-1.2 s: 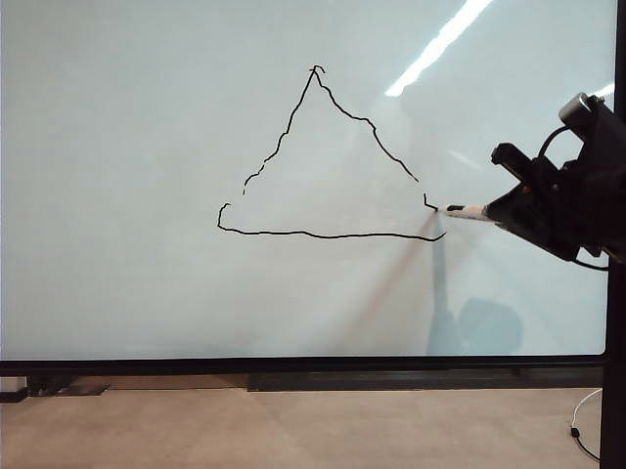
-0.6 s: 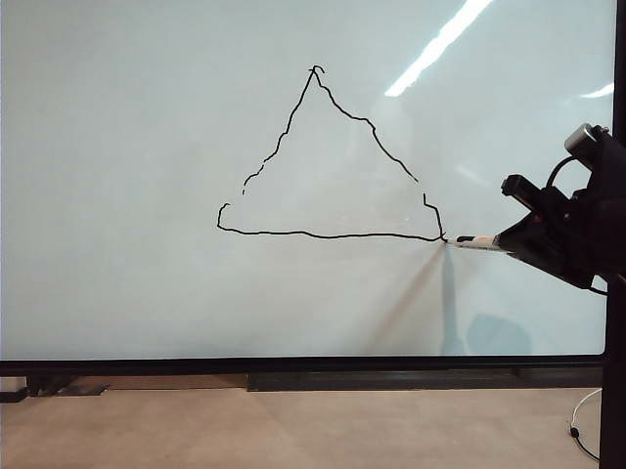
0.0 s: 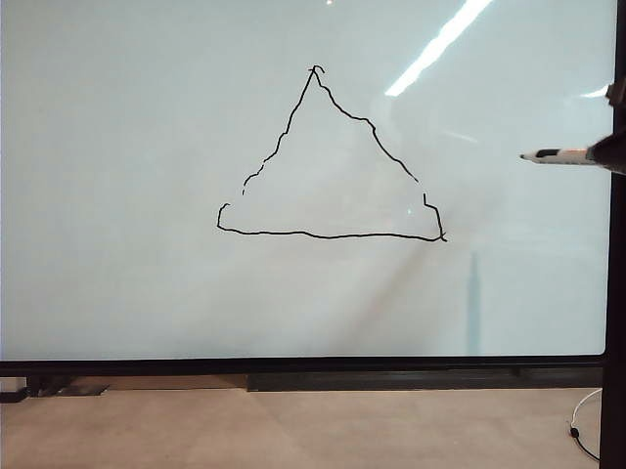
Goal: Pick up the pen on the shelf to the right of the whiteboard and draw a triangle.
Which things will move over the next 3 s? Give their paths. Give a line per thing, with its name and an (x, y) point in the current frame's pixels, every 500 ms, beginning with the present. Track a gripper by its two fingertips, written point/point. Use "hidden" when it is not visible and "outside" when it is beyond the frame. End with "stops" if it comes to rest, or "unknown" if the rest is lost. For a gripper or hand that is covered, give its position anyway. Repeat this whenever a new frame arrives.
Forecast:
white marker pen: (572, 156) (611, 137) hidden hidden hidden hidden hidden
robot's right gripper: (591, 157)/(597, 161) outside outside outside outside outside outside

